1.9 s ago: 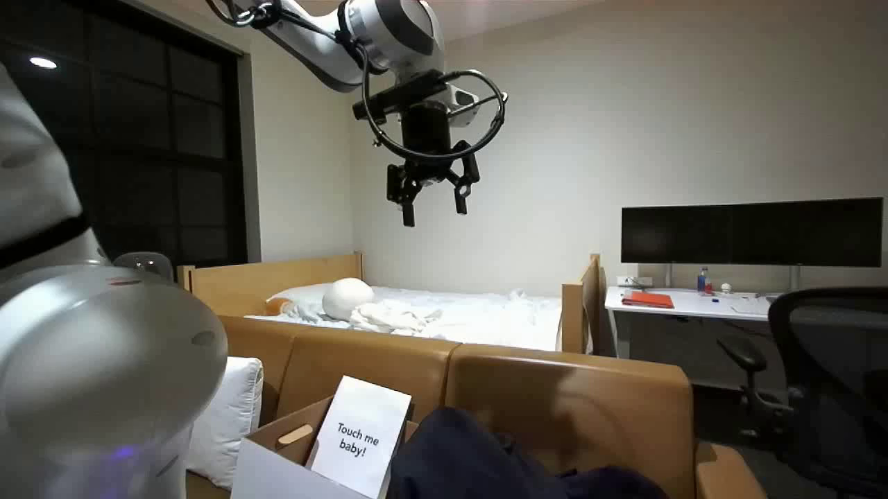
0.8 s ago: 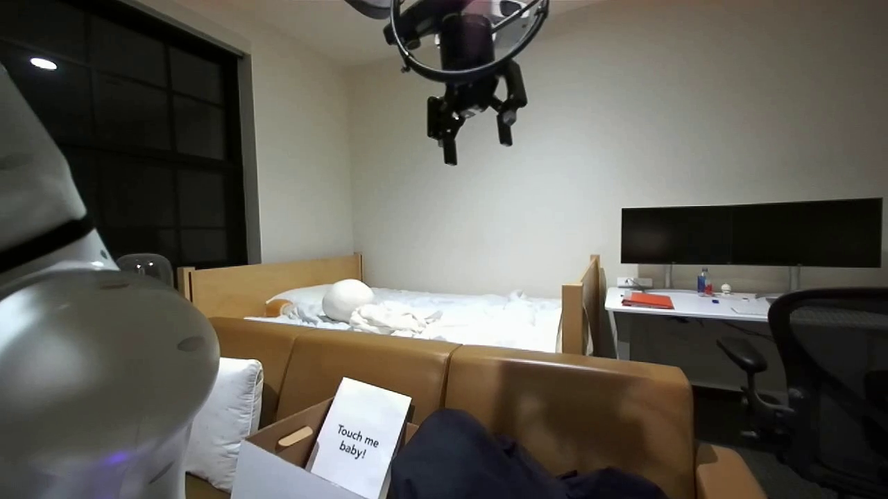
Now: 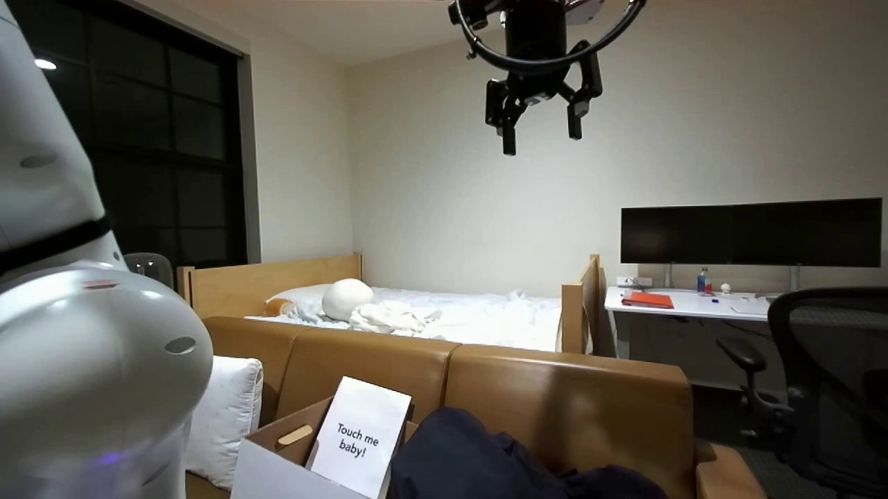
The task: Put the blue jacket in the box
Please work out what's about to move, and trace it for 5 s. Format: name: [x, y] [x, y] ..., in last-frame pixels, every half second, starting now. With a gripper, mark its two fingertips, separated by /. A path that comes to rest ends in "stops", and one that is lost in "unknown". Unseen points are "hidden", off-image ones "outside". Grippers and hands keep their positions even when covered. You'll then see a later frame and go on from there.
gripper: [574, 137]/[514, 154] [574, 137]/[514, 154] [583, 190]/[533, 195] [562, 296]/[518, 294] [557, 308]/[514, 304] [537, 397]/[497, 393] [526, 474]/[487, 467] outside/[495, 492] outside outside [515, 486]/[514, 485]

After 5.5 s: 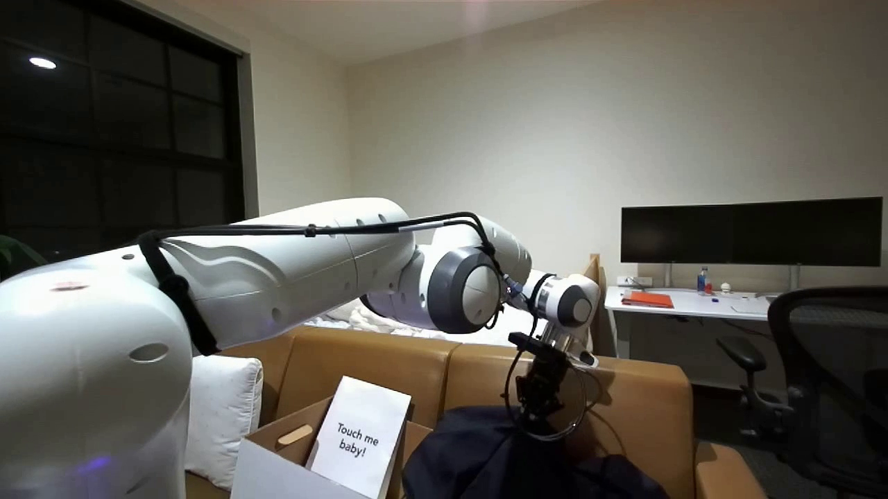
dark blue jacket: [512, 462] [528, 443] [534, 423] [535, 421] [517, 380] [496, 336] [476, 291] [405, 238] [367, 221] [379, 256] [392, 291]
gripper: [525, 429]/[524, 429] [531, 374]/[530, 374] [529, 318]/[528, 318] [529, 318]/[528, 318] [513, 246]/[512, 246] [472, 172]/[471, 173] [450, 141]/[449, 142] [392, 65]/[392, 66] [330, 7]/[330, 8] [314, 17]/[314, 18] [365, 104]/[365, 104]

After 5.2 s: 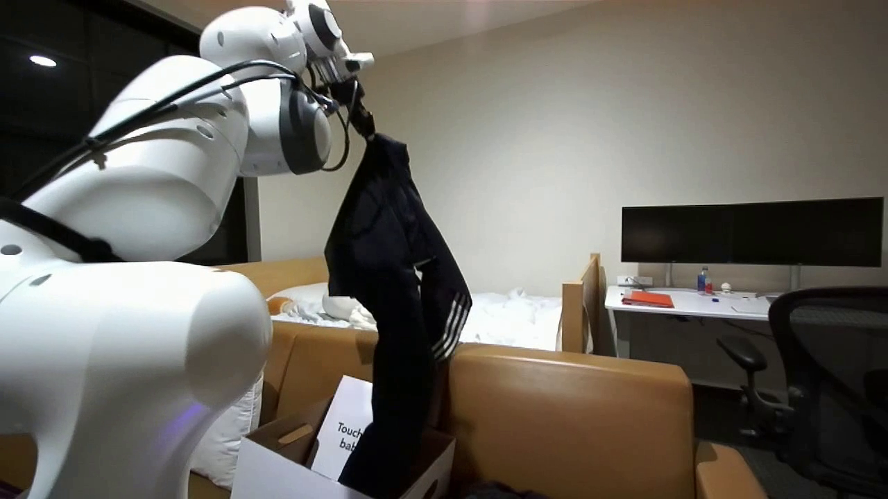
dark blue jacket: [397, 305] [397, 362] [397, 367] [380, 397] [380, 407] [379, 417] [378, 424] stops
gripper: [375, 148]/[375, 148] [380, 232]/[379, 232] [377, 245]/[376, 245] [349, 301]/[348, 301] [352, 321]/[352, 321] [380, 374]/[380, 374] [387, 425]/[387, 424] [385, 431]/[385, 431] [376, 436]/[386, 438] [383, 421]/[405, 419] [400, 382]/[424, 370]

